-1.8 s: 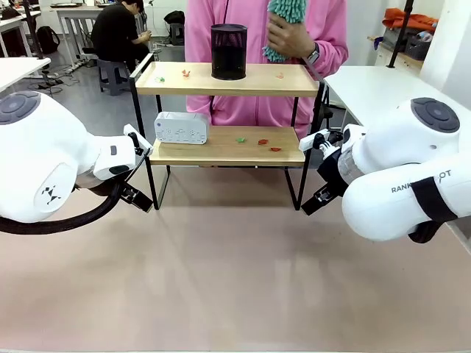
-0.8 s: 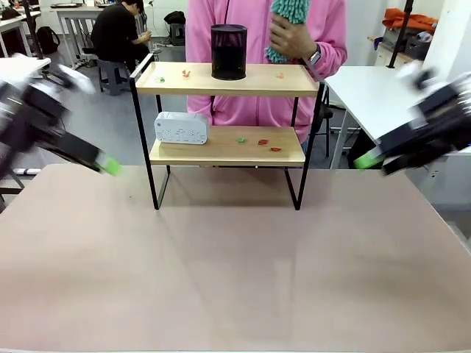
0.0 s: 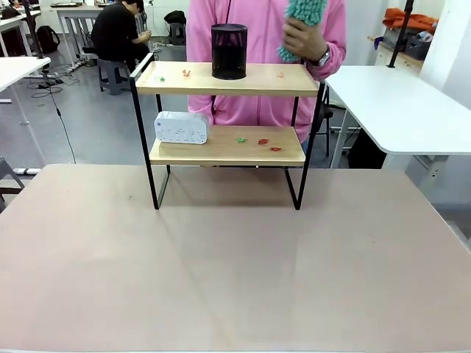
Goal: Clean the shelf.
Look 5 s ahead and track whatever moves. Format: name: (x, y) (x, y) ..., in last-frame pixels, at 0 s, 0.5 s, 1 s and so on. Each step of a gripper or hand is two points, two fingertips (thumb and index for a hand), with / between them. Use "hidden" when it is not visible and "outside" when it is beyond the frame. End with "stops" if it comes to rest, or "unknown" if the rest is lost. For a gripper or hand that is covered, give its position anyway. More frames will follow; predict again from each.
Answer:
teal microfiber duster: (304, 13) (342, 62) (372, 101) (374, 101) (374, 101) (375, 101) (375, 101) (376, 100) (375, 102) (384, 104) (440, 109)
human hand with wristwatch: (297, 17)/(286, 19) (317, 53)/(308, 60) (333, 82)/(326, 93) (333, 82)/(326, 93) (333, 82)/(326, 93) (333, 82)/(326, 93) (333, 82)/(326, 93) (333, 83)/(326, 93) (331, 89)/(322, 99) (324, 101)/(311, 110) outside
robot's right gripper: outside outside outside outside (419, 140)/(422, 99) (396, 137)/(400, 95) (390, 126)/(392, 101) (389, 121)/(391, 103) (389, 115)/(390, 109) (397, 119)/(397, 114) outside

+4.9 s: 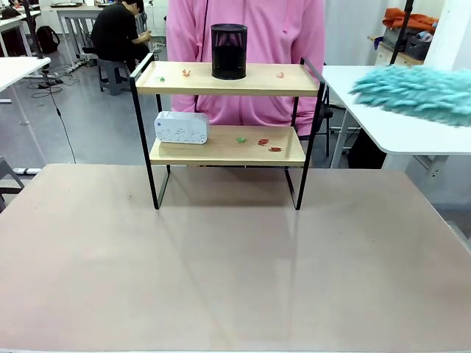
teal microfiber duster: (438, 98) (449, 153) (448, 162) (447, 163) (447, 163) (447, 163) (442, 174) (422, 187) (368, 175) (367, 163) (343, 150)
white power strip: (181, 128) (181, 128) (181, 128) (181, 128) (185, 125) (213, 66) (230, 28) (234, 16) (241, 11) (263, 9) (279, 6)
human hand with wristwatch: outside outside (280, 126)/(280, 138) (216, 102)/(206, 108) (192, 109)/(179, 114) (220, 58)/(212, 63) (235, 26)/(233, 27) (237, 17)/(239, 14) (245, 9)/(245, 5) (268, 4)/(268, 1) (284, 3)/(283, 0)
robot's right gripper: outside outside outside outside outside outside outside outside (433, 205)/(432, 205) (426, 196)/(424, 196) (382, 178)/(378, 178)

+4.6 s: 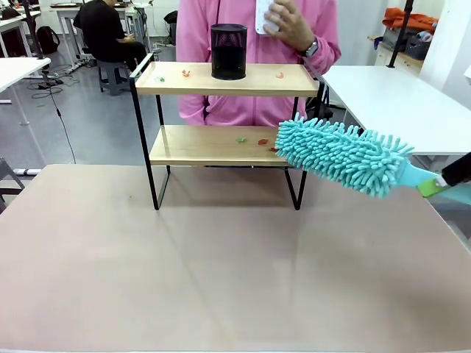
teal microfiber duster: (368, 163) (337, 147) (322, 146) (308, 144) (306, 148) (299, 150) (283, 152) (272, 160) (265, 191) (269, 213) (327, 199)
white power strip: (269, 8) (281, 6) (280, 5) (279, 4) (279, 4) (280, 5) (279, 5) (277, 5) stops
green paper scrap: (241, 140) (241, 140) (241, 140) (241, 140) (241, 140) (241, 140) (238, 141) (224, 149) hidden hidden hidden
red paper scrap: (263, 142) (263, 142) (263, 142) (263, 142) (263, 142) (259, 142) (247, 145) (229, 154) hidden hidden (239, 225)
red paper scrap: (275, 149) (275, 149) (275, 149) (275, 149) (275, 149) (268, 149) (250, 150) (233, 157) hidden hidden (226, 213)
human hand with wristwatch: (274, 4)/(274, 1) (287, 2)/(286, 0) (286, 2)/(284, 0) (284, 1)/(282, 0) (284, 1)/(282, 0) (284, 1)/(282, 0) (284, 1)/(282, 0) (282, 1)/(280, 0) stops
robot's right gripper: (424, 192)/(421, 192) (375, 171)/(371, 171) (347, 168)/(342, 169) (334, 173)/(329, 174) (330, 180)/(325, 181) (319, 182)/(314, 183) (306, 182)/(301, 182) (301, 194)/(297, 195) (300, 219)/(298, 220) (318, 237)/(317, 238) (404, 228)/(405, 228)

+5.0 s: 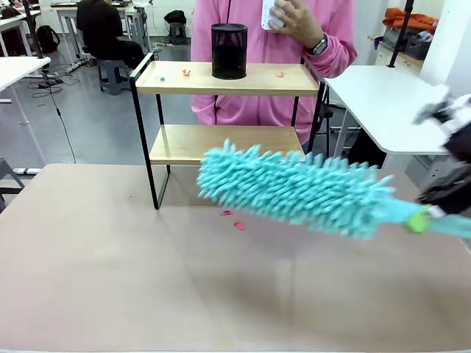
teal microfiber duster: (327, 199) (438, 103) (465, 121) (465, 114) (464, 107) (464, 101) (464, 101) (464, 101) (462, 72) (409, 41) (374, 38)
white power strip: (274, 5) (273, 5) (272, 5) (241, 47) (209, 89) (184, 122) stops
black mesh pen holder: (229, 51) (229, 51) (229, 51) (229, 51) (229, 51) (229, 51) (228, 51) (234, 21) (237, 1) (236, 3) (240, 2)
human hand with wristwatch: (279, 1)/(277, 0) (278, 1)/(277, 0) (277, 1)/(276, 0) (247, 38)/(242, 35) (217, 74)/(208, 70) (207, 85)/(196, 82) (235, 37)/(235, 33) (238, 14)/(241, 9) (239, 5)/(238, 1) (239, 7)/(235, 1) (242, 6)/(238, 1)
robot's right gripper: (404, 228)/(405, 228) outside outside outside outside outside outside outside outside (455, 56)/(454, 50) (379, 79)/(377, 75)

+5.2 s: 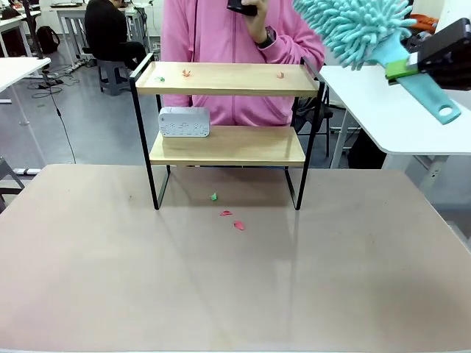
teal microfiber duster: (372, 40) (339, 44) (322, 55) (312, 67) (276, 74) (241, 74) (209, 73) (217, 88) (247, 113) (294, 70) (464, 22)
black mesh pen holder: (243, 1) (264, 1) (273, 1) (274, 1) (274, 1) (274, 1) (272, 1) stops
light green paper scrap: (160, 79) (160, 79) (160, 79) (160, 79) (160, 79) (160, 79) (160, 79) hidden (178, 237) stops
orange paper scrap: (186, 74) (186, 74) (186, 74) (186, 74) (186, 74) (186, 74) (164, 76) hidden (168, 263) stops
peach paper scrap: (280, 75) (280, 75) (280, 75) (280, 75) hidden hidden hidden hidden (191, 214) stops
human hand with wristwatch: (245, 4)/(241, 1) (266, 3)/(264, 0) (277, 3)/(274, 0) (277, 3)/(274, 0) (277, 3)/(273, 0) (277, 3)/(272, 0) outside (274, 4)/(270, 1) stops
robot's right gripper: (386, 77)/(385, 73) (343, 83)/(339, 79) (337, 88)/(332, 86) (329, 97)/(324, 95) (295, 103)/(290, 101) (261, 102)/(256, 100) (235, 102)/(230, 100) (262, 112)/(259, 110) (307, 122)/(305, 119) (338, 77)/(339, 71) outside

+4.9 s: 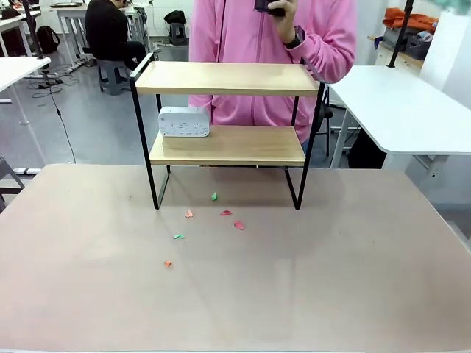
teal microfiber duster: (464, 2) (464, 99) (456, 128) (457, 132) (457, 132) (457, 132) (419, 33) (385, 105) (350, 165) (315, 207) (296, 225)
black mesh pen holder: (270, 1) (269, 1) (267, 1) (247, 12) (226, 50) stops
human hand with wristwatch: (272, 4)/(268, 2) (272, 4)/(267, 2) (269, 4)/(264, 2) (252, 6)/(252, 2) (238, 29)/(244, 7) (247, 24)/(252, 0) (299, 136)/(302, 146) outside outside outside (306, 157)/(310, 169)
robot's left gripper: outside outside outside outside outside outside outside (2, 108)/(34, 148) (47, 115)/(71, 153) (103, 155)/(123, 191) (145, 213)/(161, 244)
robot's right gripper: outside outside (448, 156)/(448, 150) (462, 151)/(463, 145) (462, 151)/(463, 145) (462, 150)/(463, 144) (460, 68)/(464, 59) (459, 182)/(462, 175) (453, 202)/(458, 195) (437, 231)/(443, 226) (411, 218)/(415, 213)

